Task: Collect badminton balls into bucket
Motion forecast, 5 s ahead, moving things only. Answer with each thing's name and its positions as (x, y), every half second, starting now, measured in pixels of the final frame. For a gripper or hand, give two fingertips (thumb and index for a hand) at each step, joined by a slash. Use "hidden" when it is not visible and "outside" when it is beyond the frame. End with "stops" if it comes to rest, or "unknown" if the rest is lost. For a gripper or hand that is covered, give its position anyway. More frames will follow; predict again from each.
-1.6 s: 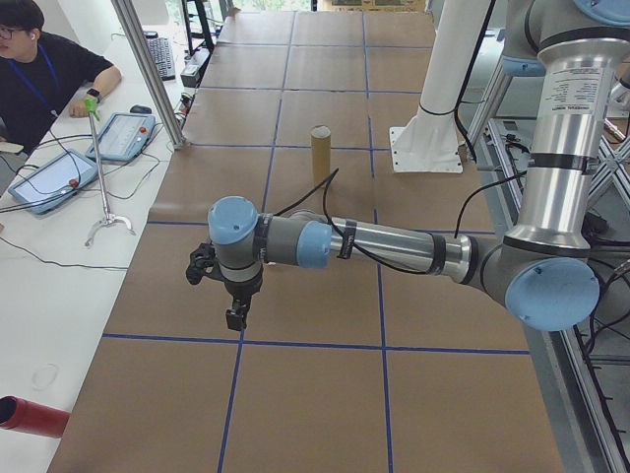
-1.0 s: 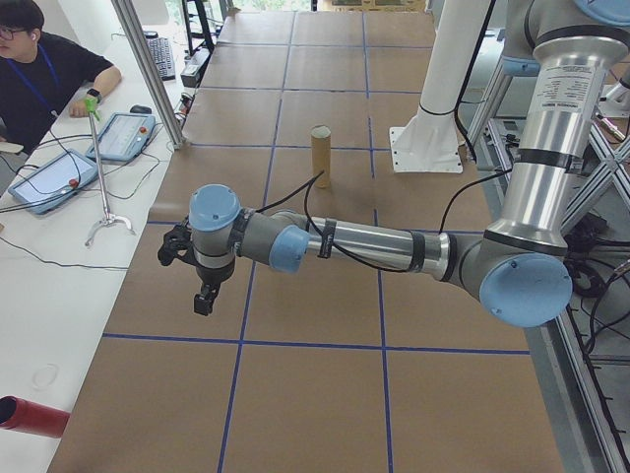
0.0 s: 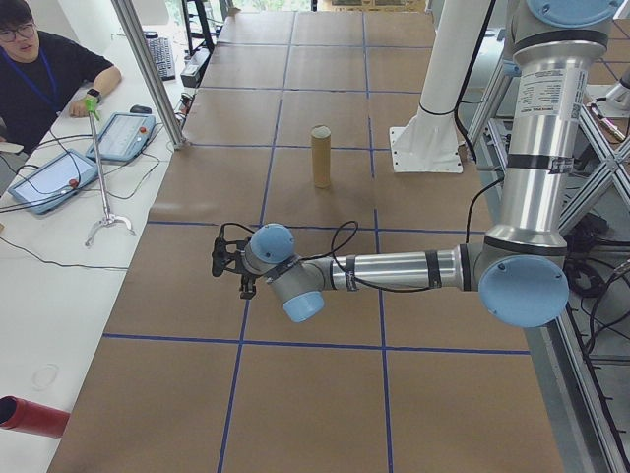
white shuttlecock: hidden hidden (272, 253) (272, 253) (272, 253) (274, 238) (276, 222) (277, 200) (277, 175) (287, 153) (297, 130)
black robot gripper: (245, 299)/(249, 293) (257, 286)/(260, 278) (268, 273)/(271, 264) (274, 266)/(276, 258) (277, 261)/(278, 255) (277, 243)/(278, 238) (278, 226)/(279, 221) (277, 201)/(279, 196) (276, 172)/(278, 168) (285, 149)/(287, 144) (295, 126)/(297, 121)
person's hand with wristwatch: (70, 109)/(74, 116) (70, 109)/(74, 116) (70, 109)/(74, 116) (70, 109)/(74, 116) (70, 109)/(74, 116) (68, 109)/(73, 116) (66, 109)/(71, 116) (59, 94)/(59, 97) (50, 74)/(43, 69) (53, 57)/(47, 51) (55, 41)/(50, 34)

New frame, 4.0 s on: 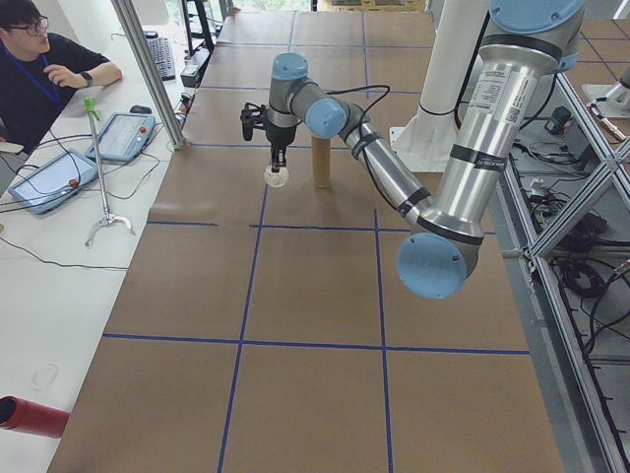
white shuttlecock: (277, 175) (287, 153) (297, 130) (307, 110) (312, 111) (315, 119) (318, 127) (320, 132) hidden hidden hidden
black robot gripper: (276, 172)/(278, 168) (285, 149)/(287, 144) (295, 126)/(297, 121) (304, 107)/(306, 102) (309, 107)/(310, 102) (311, 111)/(312, 105) (313, 114)/(313, 107) (298, 129)/(298, 121) (259, 158)/(261, 151) (227, 192)/(230, 186) (228, 256)/(232, 250)
person's hand with wristwatch: (50, 74)/(43, 69) (53, 57)/(47, 51) (55, 41)/(50, 34) (56, 29)/(52, 21) (50, 42)/(45, 38) (46, 45)/(40, 45) (42, 47)/(35, 51) (40, 49)/(33, 55) stops

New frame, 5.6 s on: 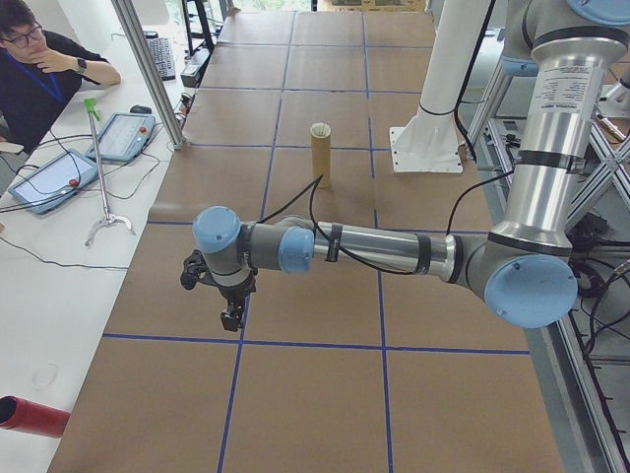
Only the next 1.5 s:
black robot gripper: (229, 330)/(235, 324) (236, 337)/(241, 331) (243, 343)/(247, 337) (245, 342)/(248, 336)
person's hand with wristwatch: (34, 48)/(28, 55) (39, 51)/(33, 58) (44, 53)/(38, 60) (46, 54)/(39, 60)

